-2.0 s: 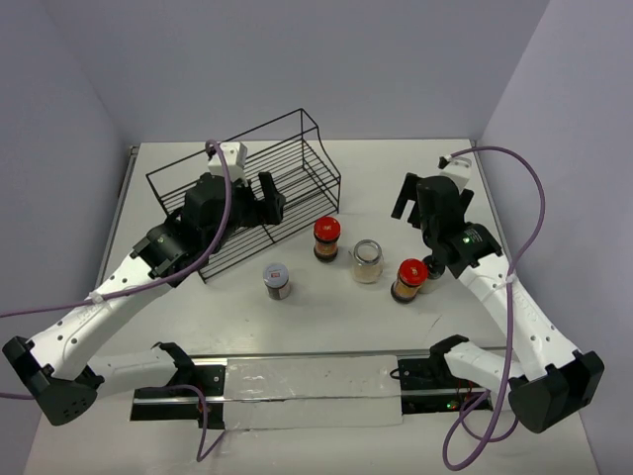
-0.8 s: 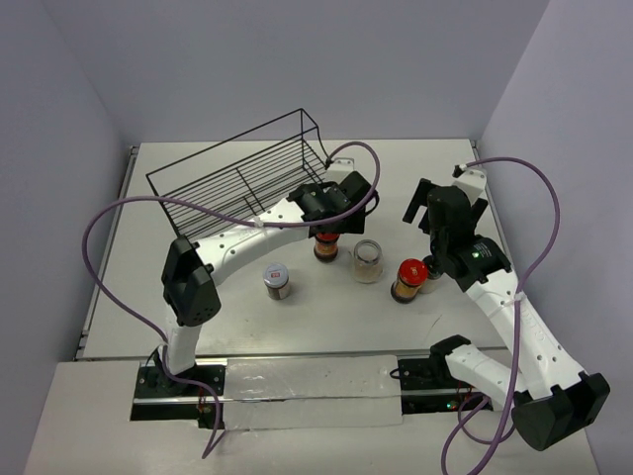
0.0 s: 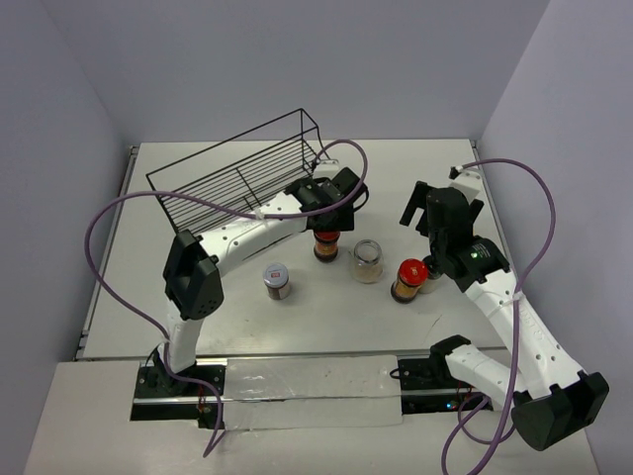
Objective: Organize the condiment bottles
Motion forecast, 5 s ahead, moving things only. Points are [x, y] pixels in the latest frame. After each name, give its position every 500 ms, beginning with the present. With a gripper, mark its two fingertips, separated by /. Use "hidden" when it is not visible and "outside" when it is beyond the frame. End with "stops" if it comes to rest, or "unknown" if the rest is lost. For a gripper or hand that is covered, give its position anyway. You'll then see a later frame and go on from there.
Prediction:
red-lidded sauce jar: [326, 238] [326, 238] [326, 238] [327, 232] [327, 212] [315, 184] [302, 151] [290, 123] [285, 115] [282, 109] [285, 117]
robot's left gripper: [306, 227]/[339, 226] [309, 233]/[341, 234] [313, 231]/[339, 232] [313, 230]/[339, 232] [312, 208]/[339, 214] [299, 169]/[328, 174] [285, 132]/[315, 136] [269, 96]/[301, 97] [259, 79]/[290, 77] [259, 88]/[287, 86] [265, 99]/[292, 98]
robot's right gripper: [412, 207]/[448, 219] [409, 208]/[445, 219] [407, 209]/[443, 220] [407, 210]/[443, 221] [407, 210]/[443, 221] [407, 210]/[443, 222] [406, 211]/[441, 222] [401, 213]/[436, 224] [399, 215]/[434, 225] stops

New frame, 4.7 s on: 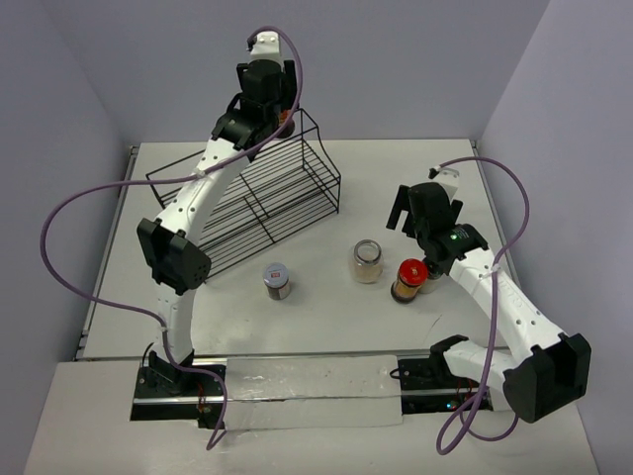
red-lidded sauce jar: [283, 110] [286, 122] [290, 135] stops
robot's left gripper: [261, 89]/[289, 87] [268, 110]/[294, 110] [271, 118]/[297, 117] [272, 116]/[305, 115] [288, 101]/[326, 103] [313, 202]/[348, 209] [266, 259]/[302, 253] [261, 279]/[295, 267] [257, 280]/[287, 267] [260, 281]/[291, 269] [267, 280]/[290, 272]

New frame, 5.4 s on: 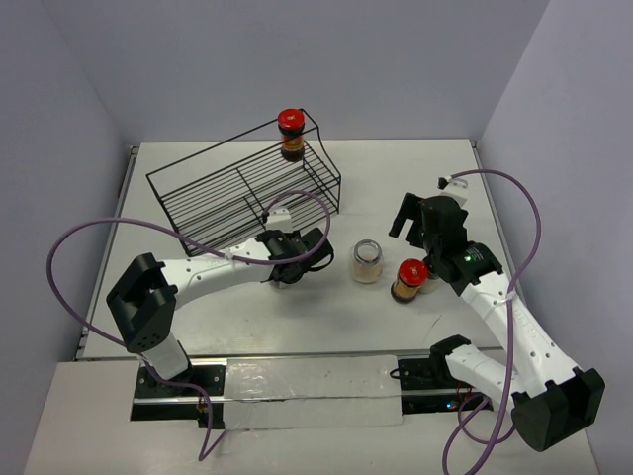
small grey-lidded jar: [283, 270] [287, 249] [304, 244] [307, 254] [313, 244] [319, 229] hidden hidden hidden hidden [315, 156]
robot's left gripper: [266, 269]/[290, 264] [266, 248]/[290, 243] [292, 245]/[315, 242] [293, 254]/[317, 253] [296, 254]/[320, 254] [305, 171]/[332, 171] [292, 145]/[319, 144] [294, 160]/[318, 159] [299, 160]/[322, 159] [301, 163]/[334, 162] [323, 155]/[362, 159]

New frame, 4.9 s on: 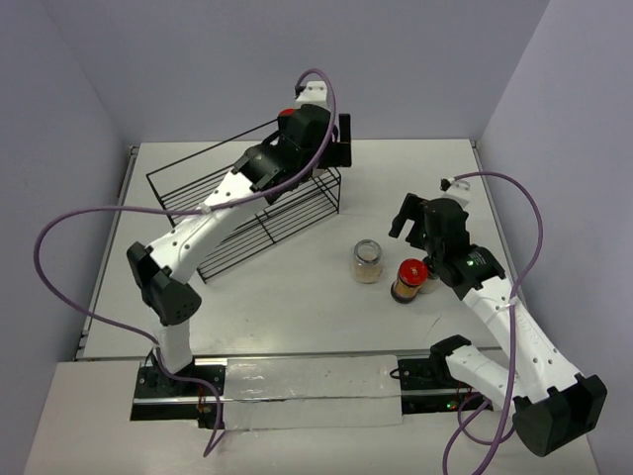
clear glass jar with pale contents: [367, 261] [367, 261] [367, 261] [367, 261] [367, 261] [364, 261] [361, 253] [345, 225] [307, 189] [286, 178] [283, 176]
robot's left gripper: [308, 148]/[346, 149] [340, 221]/[375, 231] [357, 253]/[391, 263] [350, 251]/[383, 260] [351, 248]/[383, 258] [354, 247]/[379, 255] [348, 244]/[374, 253] [331, 209]/[360, 215] [284, 172]/[315, 173] [264, 161]/[294, 160] [265, 167]/[292, 164]
robot's right gripper: [396, 220]/[429, 231] [425, 220]/[458, 236] [440, 218]/[473, 238] [437, 218]/[469, 237] [432, 218]/[465, 237] [428, 219]/[461, 237] stops

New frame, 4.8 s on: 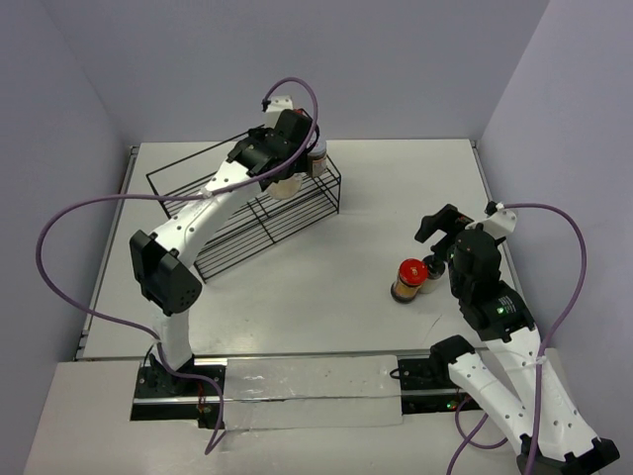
red-lidded sauce jar: [408, 280] [408, 280] [408, 280] [408, 280] [408, 280] [408, 280] [408, 280] [394, 282] [355, 277] [345, 275] [343, 274]
robot's left gripper: [265, 164]/[293, 161] [264, 165]/[292, 161] [258, 163]/[294, 158] [278, 152]/[316, 152] [313, 183]/[348, 188] [311, 182]/[346, 186] [310, 184]/[345, 188] [302, 183]/[338, 187] [267, 171]/[306, 170] [266, 177]/[304, 176] [283, 209]/[318, 214]
robot's right gripper: [425, 217]/[457, 235] [425, 218]/[457, 235] [420, 227]/[454, 242] [423, 231]/[459, 245] [406, 258]/[441, 270] [399, 267]/[433, 278] [398, 268]/[425, 276] [387, 271]/[414, 276] [338, 269]/[365, 267] [324, 258]/[359, 256] [434, 219]/[473, 236]

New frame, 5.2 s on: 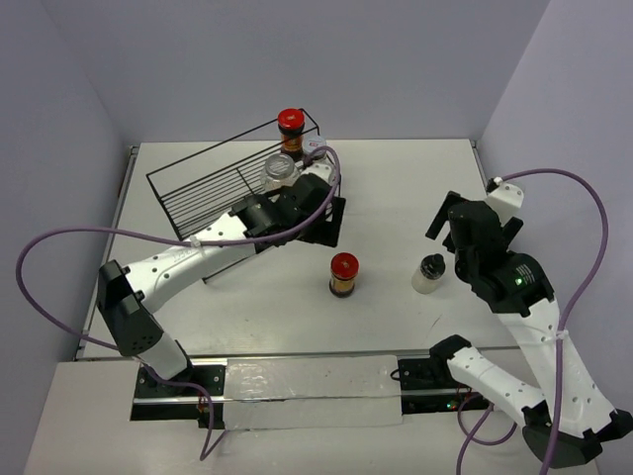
red-lidded sauce jar: [343, 274] [343, 274] [343, 274] [343, 274] [334, 273] [307, 212] [265, 159] [250, 141] [246, 132] stops
robot's left gripper: [300, 226]/[334, 234] [328, 260]/[360, 275] [331, 260]/[361, 274] [330, 259]/[357, 272] [324, 259]/[348, 270] [289, 199]/[318, 205] [244, 134]/[276, 134] [225, 117]/[256, 115] [222, 108]/[252, 105] [223, 106]/[252, 102] [225, 101]/[253, 97]
robot's right gripper: [441, 219]/[481, 236] [439, 220]/[479, 235] [439, 221]/[479, 236] [438, 222]/[478, 236] [435, 219]/[475, 234] [431, 216]/[470, 230] [428, 216]/[467, 229] [423, 218]/[462, 231] [421, 218]/[459, 230] stops

